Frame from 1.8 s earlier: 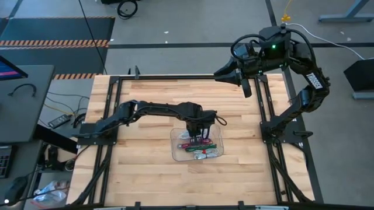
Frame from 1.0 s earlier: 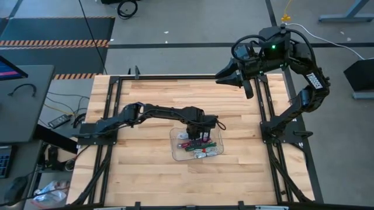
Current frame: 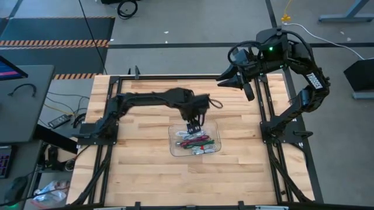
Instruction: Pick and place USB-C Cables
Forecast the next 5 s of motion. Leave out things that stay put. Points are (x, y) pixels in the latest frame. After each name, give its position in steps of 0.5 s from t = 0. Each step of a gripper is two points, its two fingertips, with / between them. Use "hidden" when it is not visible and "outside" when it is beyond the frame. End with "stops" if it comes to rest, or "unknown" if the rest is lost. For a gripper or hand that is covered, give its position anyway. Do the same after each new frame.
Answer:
clear plastic container: (195, 139) (195, 139) (195, 139) (195, 139) (195, 138) (192, 133) (191, 130) (191, 128) stops
white cable with dark tie: (187, 132) (187, 132) (187, 132) (187, 132) (187, 132) (184, 127) (184, 124) (184, 122) stops
silver-blue cable: (193, 135) (193, 135) (193, 135) (193, 135) (193, 135) (191, 130) (191, 127) (191, 125) stops
dark red cable: (193, 141) (193, 141) (193, 141) (193, 141) (193, 140) (191, 135) (190, 133) (190, 131) stops
green cable: (199, 144) (199, 144) (199, 144) (199, 144) (199, 144) (197, 138) (196, 136) (195, 134) stops
white cable with red tie: (204, 149) (204, 149) (204, 149) (204, 149) (204, 149) (202, 143) (200, 141) (199, 139) stops
robot's left gripper: (193, 120)/(195, 128) (179, 91)/(183, 100) (153, 86)/(157, 96) (140, 77)/(144, 88) stops
robot's right gripper: (218, 86)/(216, 81) (212, 93)/(212, 89) (203, 116)/(203, 112) (199, 130)/(198, 126) (194, 126)/(193, 123) (192, 119)/(192, 118) (192, 111)/(192, 111) (192, 110)/(192, 110) (193, 113)/(193, 113) stops

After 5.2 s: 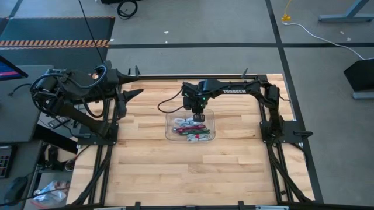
robot's left gripper: (139, 79)/(143, 90) (139, 79)/(143, 90) (139, 79)/(143, 90) (139, 79)/(143, 90) (139, 79)/(143, 90) (139, 79)/(143, 90) (139, 79)/(143, 90) (139, 79)/(143, 90) (135, 82)/(139, 93) (118, 82)/(122, 92) (102, 76)/(104, 86)
robot's right gripper: (193, 113)/(193, 113) (193, 115)/(193, 115) (196, 116)/(196, 114) (193, 115)/(192, 111) (189, 105)/(189, 105) (187, 103)/(187, 103) (190, 109)/(190, 109) (188, 110)/(188, 110) (186, 110)/(186, 110) (189, 91)/(189, 91) (220, 80)/(220, 79)

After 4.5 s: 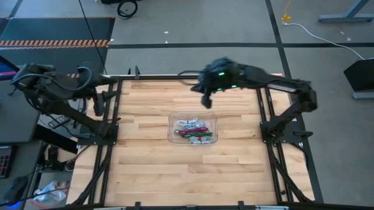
robot's left gripper: (118, 82)/(122, 92) (102, 76)/(104, 86) (116, 94)/(118, 103) (131, 105)/(132, 113) (140, 113)/(141, 120) (141, 119)/(141, 124) (140, 108)/(140, 109) (141, 109)/(141, 109) (142, 118)/(142, 119) stops
robot's right gripper: (189, 91)/(189, 91) (220, 80)/(220, 79) (255, 78)/(255, 78) (273, 94)/(273, 94) (295, 104)/(294, 103) (278, 117)/(277, 116) (262, 124)/(262, 124) (258, 128)/(257, 127) (246, 129)/(245, 128) (238, 128)/(238, 127) (240, 122)/(240, 122)

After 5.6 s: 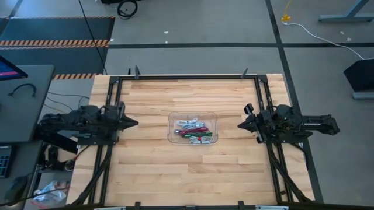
robot's left gripper: (139, 123)/(139, 124) (144, 128)/(143, 129) (144, 132)/(144, 133) stops

